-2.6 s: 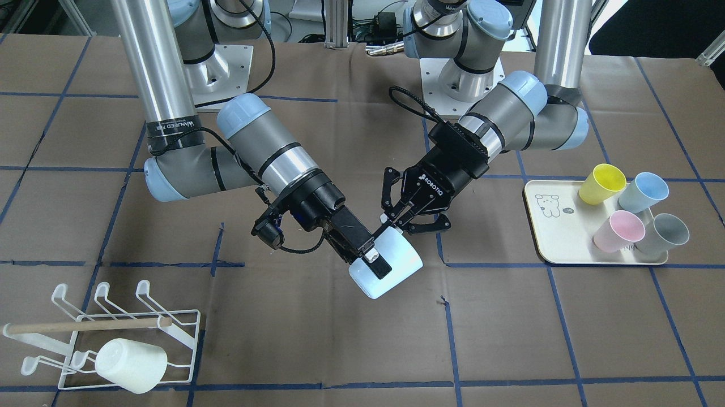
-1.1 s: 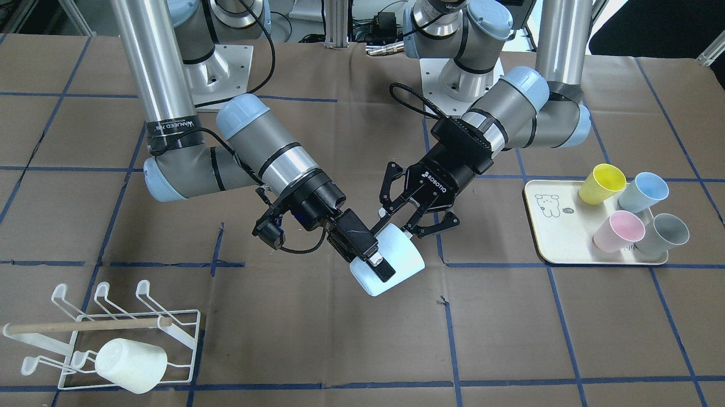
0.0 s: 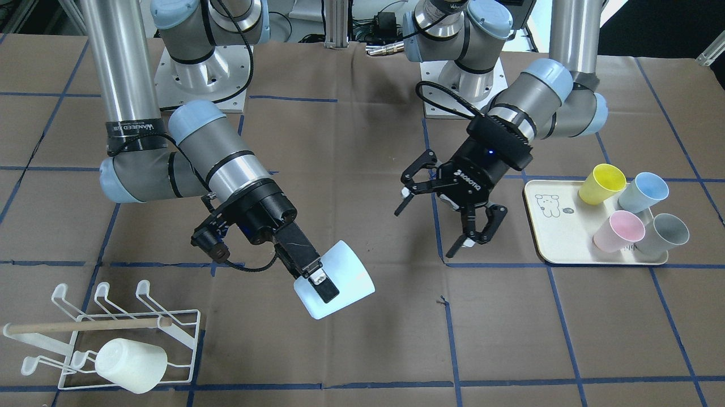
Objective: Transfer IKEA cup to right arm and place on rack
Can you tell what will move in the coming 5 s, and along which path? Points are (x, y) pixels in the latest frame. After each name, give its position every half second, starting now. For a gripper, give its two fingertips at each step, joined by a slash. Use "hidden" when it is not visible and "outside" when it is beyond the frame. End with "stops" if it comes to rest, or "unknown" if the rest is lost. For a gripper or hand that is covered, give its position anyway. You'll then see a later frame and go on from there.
pale blue plastic cup: (334, 280) (250, 305) (166, 329) (86, 351) (31, 358) (13, 365) (12, 371) (16, 372) (20, 371) (46, 367) (46, 367)
robot's left gripper: (442, 255)/(395, 215) (516, 248)/(468, 213) (547, 259)/(497, 230) (542, 248)/(488, 236) (527, 196)/(476, 196) (526, 179)/(475, 181) (516, 172)/(464, 173) (513, 169)/(460, 169) (516, 170)/(463, 170) (526, 170)/(472, 171) (525, 170)/(471, 172)
robot's right gripper: (335, 296)/(331, 301) (272, 315)/(256, 331) (199, 336)/(160, 357) (110, 356)/(54, 374) (34, 365)/outside (11, 372)/outside (15, 383)/outside (24, 383)/outside (28, 383)/outside (37, 375)/outside (31, 374)/outside

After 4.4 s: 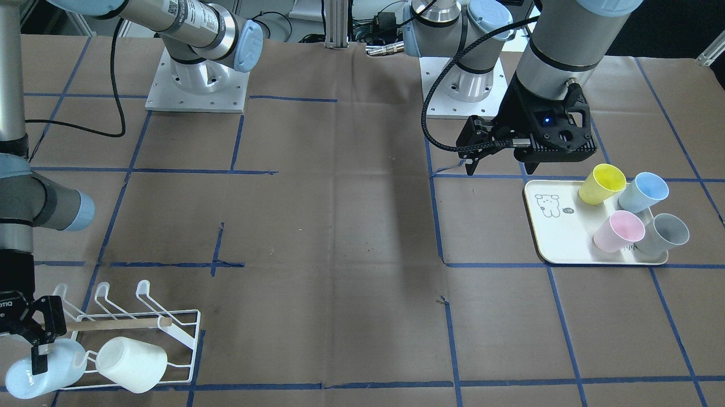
robot's right gripper: (33, 378)/outside (33, 374)/outside (7, 368)/outside outside (31, 300)/outside (126, 232)/(70, 240) (186, 176)/(132, 188) (218, 136)/(165, 139) (229, 132)/(176, 132) (229, 134)/(175, 137) (223, 134)/(168, 136)

